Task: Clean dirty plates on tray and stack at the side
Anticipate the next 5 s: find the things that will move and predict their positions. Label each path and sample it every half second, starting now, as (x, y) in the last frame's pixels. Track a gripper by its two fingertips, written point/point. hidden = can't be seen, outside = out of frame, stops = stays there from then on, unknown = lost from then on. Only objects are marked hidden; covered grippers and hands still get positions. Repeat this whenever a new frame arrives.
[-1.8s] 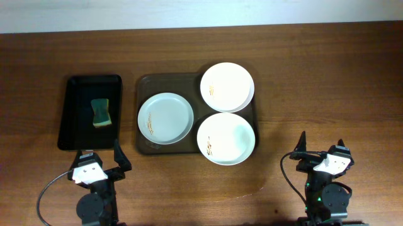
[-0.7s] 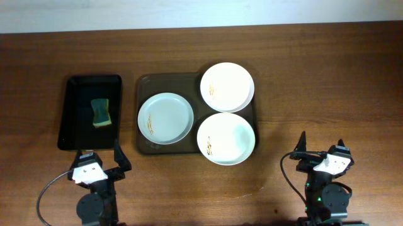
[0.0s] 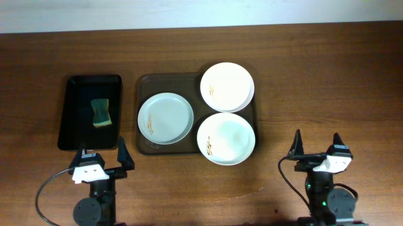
green and yellow sponge: (101, 112) (101, 112) (101, 112) (101, 112) (101, 112) (102, 114) (94, 107) (108, 96) (142, 102) (156, 110) (154, 117)
pale blue plate: (166, 118) (166, 118) (166, 118) (165, 118) (164, 118) (164, 119) (164, 120) (167, 117) (169, 112) stops
robot's left gripper: (85, 144)/(120, 138) (77, 88)/(114, 86) (84, 66)/(119, 64) (79, 97)/(98, 88) (81, 101)/(94, 96) (97, 117)/(106, 114) (94, 104)/(94, 104) (93, 94)/(93, 94) (148, 106)/(148, 106) (153, 123)/(153, 123) (165, 130)/(165, 130)
robot's right gripper: (299, 130)/(334, 133) (309, 110)/(351, 109) (267, 77)/(297, 76) (187, 102)/(197, 101) (188, 115)/(191, 115) (189, 115)/(190, 115) (189, 115)/(189, 115) (189, 115)/(189, 115) (194, 107)/(194, 107) stops

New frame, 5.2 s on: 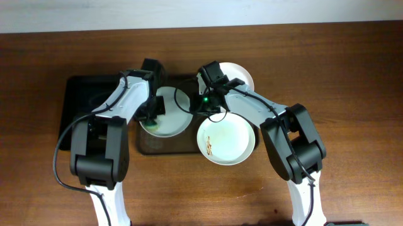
green and yellow sponge: (151, 121) (164, 117) (166, 108) (154, 91) (138, 75) (124, 76) (126, 75) (135, 75) stops
pale blue plate: (166, 112) (170, 116) (168, 109) (166, 111) (166, 111) (183, 88) (212, 70) (279, 84) (312, 99) stops
pale green plate: (226, 139) (226, 139) (226, 139) (226, 139) (226, 139) (226, 139) (226, 139) (226, 139) (226, 139) (226, 139) (176, 125)
robot's left gripper: (150, 120)/(150, 120) (167, 118)/(167, 118) (159, 100)/(159, 100) (154, 110)/(154, 110) (134, 71)/(134, 71) (119, 77)/(119, 77) (119, 77)/(119, 77) (138, 73)/(138, 73) stops
robot's right gripper: (192, 110)/(192, 110) (194, 108)/(194, 108) (195, 107)/(195, 107) (186, 115)/(190, 115) (193, 116)/(193, 116) (210, 90)/(210, 90) (212, 80)/(212, 80) (353, 89)/(354, 89) (304, 92)/(323, 101) (242, 131)/(256, 131) (205, 125)/(205, 125)

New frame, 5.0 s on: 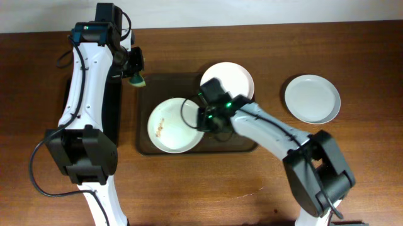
green and yellow sponge: (137, 75) (148, 95) (157, 117) (167, 92) (173, 87) (160, 114) (165, 119) (157, 116) (174, 115) (163, 118) (143, 92)
pale green plate: (176, 125) (174, 123) (173, 120) (178, 108) (175, 117) (173, 124) (174, 119) (169, 122) (173, 117) (171, 124) (173, 119)
robot's left gripper: (138, 73)/(138, 73) (138, 77)/(138, 77) (159, 118)/(159, 118) (167, 96)/(167, 96) (172, 91)/(172, 91) (156, 123)/(156, 123) (176, 111)/(176, 111) (157, 124)/(157, 124) (170, 107)/(170, 107) (177, 116)/(177, 116) (145, 90)/(145, 90)
robot's right gripper: (205, 125)/(205, 125) (194, 123)/(202, 125) (199, 125)/(199, 125) stops

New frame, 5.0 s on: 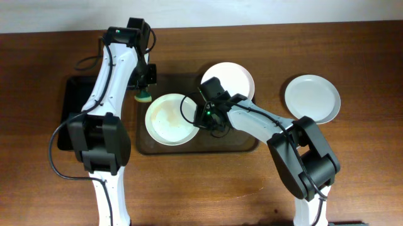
green and yellow sponge: (143, 92) (145, 89) (145, 89) (145, 89) (145, 89) (145, 89) (145, 89) (145, 89) (148, 88) (162, 100) (182, 108)
pale green plate: (173, 119) (177, 124) (205, 107) (209, 85) (283, 81) (308, 96) (313, 99) stops
pale pink plate: (227, 87) (227, 87) (227, 87) (227, 87) (227, 87) (227, 87) (228, 89) (212, 108) (199, 113) (194, 111) (193, 109)
robot's left gripper: (145, 90)/(145, 90) (146, 86)/(146, 86) (146, 85)/(146, 85) (146, 85)/(146, 85) (146, 85)/(146, 85) (147, 85)/(147, 85) (147, 85)/(147, 85) (147, 85)/(147, 85) (147, 85)/(147, 85) (175, 95)/(175, 95) (181, 112)/(181, 112)
robot's right gripper: (199, 124)/(199, 124) (203, 128)/(203, 128) (236, 104)/(236, 104) (228, 91)/(228, 91) (315, 90)/(315, 90) (323, 99)/(341, 115) (246, 101)/(252, 104) (222, 116)/(237, 117) (222, 111)/(226, 110) (219, 117)/(219, 117) (218, 117)/(218, 117)

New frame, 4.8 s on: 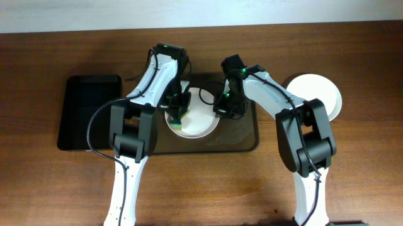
green and yellow sponge: (178, 117) (188, 94) (180, 110) (184, 106) (188, 101) (174, 89) (157, 74) (153, 72) (151, 69) (128, 76) (105, 102)
pale pink plate: (192, 113) (194, 103) (193, 109) (192, 108) (192, 106) (207, 95) (227, 80) (278, 82) (323, 90) (314, 98) (314, 98)
robot's left gripper: (180, 119)/(180, 119) (186, 101)/(186, 101) (182, 113)/(182, 113) (176, 98)/(176, 98) (192, 101)/(192, 101) (154, 67)/(154, 67) (155, 67)/(155, 67) (155, 67)/(155, 67) (155, 67)/(155, 67) (117, 47)/(117, 47) (108, 108)/(109, 108)
robot's right gripper: (218, 117)/(218, 117) (218, 116)/(218, 116) (218, 116)/(218, 116) (216, 115)/(216, 115) (216, 117)/(216, 117) (227, 119)/(227, 119) (252, 90)/(252, 90) (271, 89)/(271, 89) (347, 104)/(349, 105) (283, 86)/(311, 94) (271, 85)/(300, 91)

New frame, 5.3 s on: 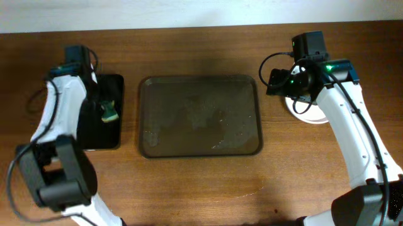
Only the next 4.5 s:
robot's left gripper: (88, 109)/(116, 98) (59, 78)/(92, 63) (59, 78)/(93, 63) (59, 78)/(93, 64) (59, 78)/(93, 64) (74, 131)/(106, 118) (88, 147)/(123, 143) stops
robot's right gripper: (272, 87)/(301, 93) (309, 117)/(351, 125) (296, 128)/(330, 131) (284, 135)/(315, 136) stops

